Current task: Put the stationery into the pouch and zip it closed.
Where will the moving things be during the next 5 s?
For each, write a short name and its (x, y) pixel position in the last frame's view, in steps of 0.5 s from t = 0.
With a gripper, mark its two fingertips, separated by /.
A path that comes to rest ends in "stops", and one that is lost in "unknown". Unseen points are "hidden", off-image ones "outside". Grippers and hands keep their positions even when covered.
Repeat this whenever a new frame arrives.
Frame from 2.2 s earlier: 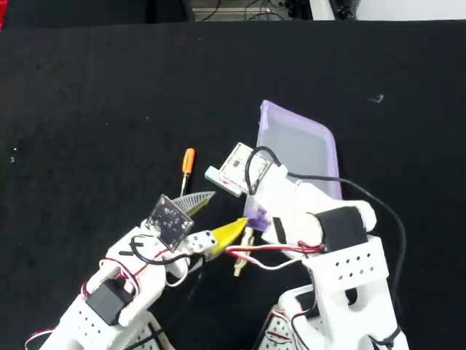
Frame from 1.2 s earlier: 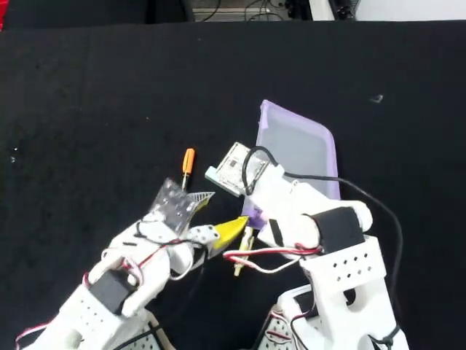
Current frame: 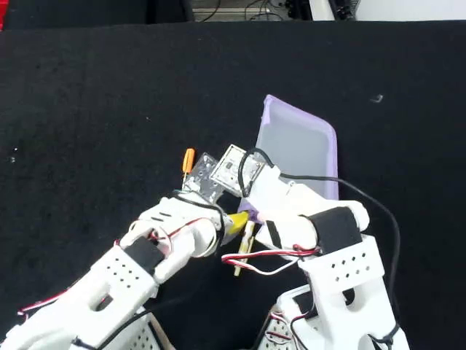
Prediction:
purple mesh zipper pouch: (293, 163) (295, 155) (291, 155) (295, 156) (285, 153) (280, 151) (280, 151) (280, 152) (281, 152) (287, 152) (295, 151)
left gripper: (224, 189)/(248, 212) (232, 182)/(250, 201) (234, 182)/(245, 192) (233, 178)/(239, 184) (221, 169)/(226, 174) (216, 165)/(220, 169) (217, 165)/(221, 170) (218, 166)/(222, 170) (218, 167)/(223, 171) (230, 168)/(238, 175) (244, 168)/(257, 181)
right gripper: (256, 217)/(262, 211) (256, 217)/(262, 211) (257, 217)/(263, 211) (271, 214)/(277, 209) (298, 214)/(304, 209) (316, 215)/(322, 210) (322, 217)/(328, 211) (325, 219)/(330, 214) (327, 221)/(333, 216) stops

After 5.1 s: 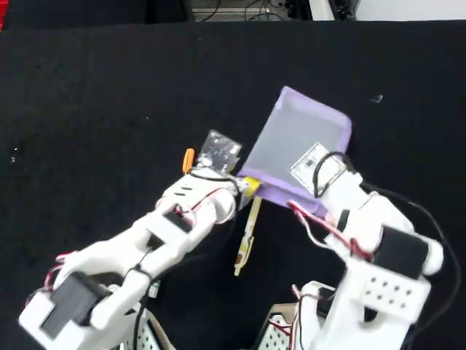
purple mesh zipper pouch: (297, 151) (309, 149) (277, 128) (191, 71) (73, 95) (43, 116) (48, 118) (80, 112) (135, 103) (163, 109) (176, 115)
yellow pen: (250, 228) (250, 228) (250, 228) (250, 228) (250, 228) (250, 228) (250, 228) (258, 228) (265, 186) (272, 121) (233, 101)
left gripper: (247, 168)/(261, 182) (254, 160)/(261, 166) (234, 124)/(240, 129) (133, 79)/(142, 85) (25, 110)/(31, 116) (2, 124)/(7, 128) (8, 121)/(14, 125) (37, 111)/(43, 115) (89, 94)/(94, 98) (116, 100)/(122, 103) (127, 108)/(133, 111)
right gripper: (328, 221)/(334, 216) (329, 219)/(338, 213) (315, 221)/(347, 202) (298, 204)/(338, 188) (257, 186)/(295, 175) (244, 189)/(279, 185) (244, 191)/(276, 189) (260, 189)/(273, 189) (263, 141)/(274, 141) (273, 82)/(287, 82) (238, 81)/(259, 72)

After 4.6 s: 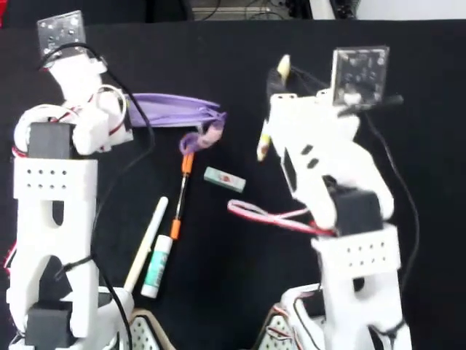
purple mesh zipper pouch: (167, 111) (178, 116) (177, 116) (174, 116) (153, 112) (103, 105) (69, 103) (62, 102) (69, 104) (95, 104) (130, 105)
yellow pen: (273, 108) (225, 100) (201, 103) (178, 110) (162, 119) hidden hidden hidden hidden hidden (135, 106)
orange and black pen: (183, 194) (183, 194) (183, 194) (183, 194) (183, 194) (183, 194) (183, 194) (183, 194) (183, 194) (190, 182) (228, 136)
left gripper: (120, 102)/(126, 106) (128, 109)/(134, 112) (128, 109)/(134, 112) (126, 108)/(132, 112) (104, 105)/(109, 109) (53, 105)/(59, 108) (22, 106)/(28, 110) (16, 106)/(22, 110) (24, 107)/(30, 111) (47, 103)/(53, 107) (78, 99)/(84, 103)
right gripper: (275, 71)/(291, 70) (230, 83)/(253, 73) (206, 92)/(226, 83) (174, 104)/(196, 90) (167, 125)/(213, 89) (172, 142)/(218, 111) (165, 157)/(208, 137) (164, 174)/(201, 159) (178, 174)/(193, 170) (184, 157)/(193, 155) (224, 102)/(236, 100)

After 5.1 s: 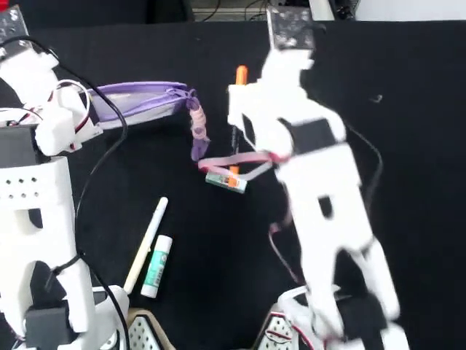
purple mesh zipper pouch: (137, 106) (151, 118) (153, 116) (156, 119) (158, 120) (155, 116) (141, 111) (102, 111) (44, 116) (33, 117) (31, 115)
yellow pen: (135, 106) (147, 118) (149, 116) (149, 120) (151, 121) (149, 117) (142, 116) hidden hidden hidden hidden
orange and black pen: (237, 125) (222, 106) (189, 105) (169, 99) (162, 91) (161, 94) (151, 104) hidden hidden hidden hidden
left gripper: (84, 98)/(90, 102) (101, 108)/(107, 112) (103, 108)/(109, 112) (107, 109)/(113, 113) (110, 110)/(116, 114) (106, 110)/(111, 113) (89, 107)/(95, 110) (52, 110)/(58, 113) (3, 120)/(9, 123) (0, 121)/(4, 125) (0, 120)/(4, 124)
right gripper: (234, 89)/(246, 87) (218, 81)/(238, 75) (187, 93)/(211, 86) (165, 82)/(186, 75) (156, 72)/(174, 64) (153, 82)/(170, 72) (144, 97)/(169, 79) (147, 119)/(185, 94) (146, 178)/(187, 164) (143, 212)/(178, 209) (150, 212)/(174, 214)

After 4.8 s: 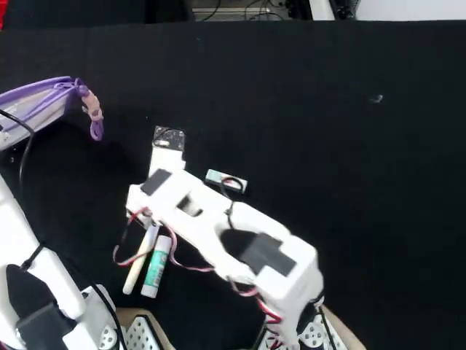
purple mesh zipper pouch: (31, 115) (31, 115) (67, 110) (103, 105) (131, 103) (133, 109) (133, 109) (133, 109) (134, 111) (138, 116) (141, 119)
cream and white pen: (146, 246) (153, 245) (176, 194) (198, 143) (221, 113) (238, 153) (231, 140) (201, 113) (169, 86) (171, 80) (175, 95)
green and white glue stick: (157, 267) (160, 267) (164, 267) (167, 268) stops
left gripper: (0, 120)/(4, 124) (0, 120)/(4, 124) (27, 111)/(31, 115) (54, 102)/(59, 106) (76, 96)/(82, 100) (79, 101)/(85, 104) (79, 101)/(85, 104) (79, 101)/(85, 104) (84, 102)/(89, 105) (90, 103)/(96, 107) (91, 104)/(97, 107)
right gripper: (145, 214)/(176, 215) (158, 210)/(170, 212) (177, 156)/(192, 155) (196, 101)/(214, 99) (214, 69)/(236, 64) (225, 118)/(252, 106) (228, 124)/(249, 109) (208, 110)/(226, 95) (177, 82)/(193, 70) (181, 75)/(196, 65) (181, 89)/(197, 78)

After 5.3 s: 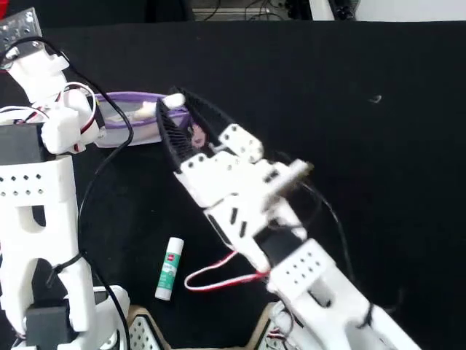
purple mesh zipper pouch: (141, 119) (137, 120) (104, 117) (74, 117) (45, 117) (29, 117) (7, 114) (2, 112) (5, 112) (42, 105) (97, 95)
cream and white pen: (155, 109) (136, 118) (102, 121) (72, 123) (44, 126) (31, 129) hidden hidden hidden hidden (105, 111)
green and white glue stick: (170, 268) (170, 268) (170, 268) (170, 268) (170, 268) (170, 268) hidden hidden (177, 265) (185, 221) (196, 153)
left gripper: (91, 104)/(97, 107) (85, 104)/(90, 107) (55, 107)/(61, 110) (28, 111)/(34, 115) (3, 116)/(8, 120) outside outside outside outside outside (55, 71)/(61, 75)
right gripper: (159, 100)/(175, 88) (149, 102)/(184, 79) (186, 129)/(226, 103) (192, 196)/(217, 161) (188, 271)/(194, 225) (178, 285)/(179, 243) (171, 285)/(162, 253) (177, 275)/(161, 262) (180, 267)/(164, 257) (181, 216)/(178, 205) (183, 143)/(199, 130)

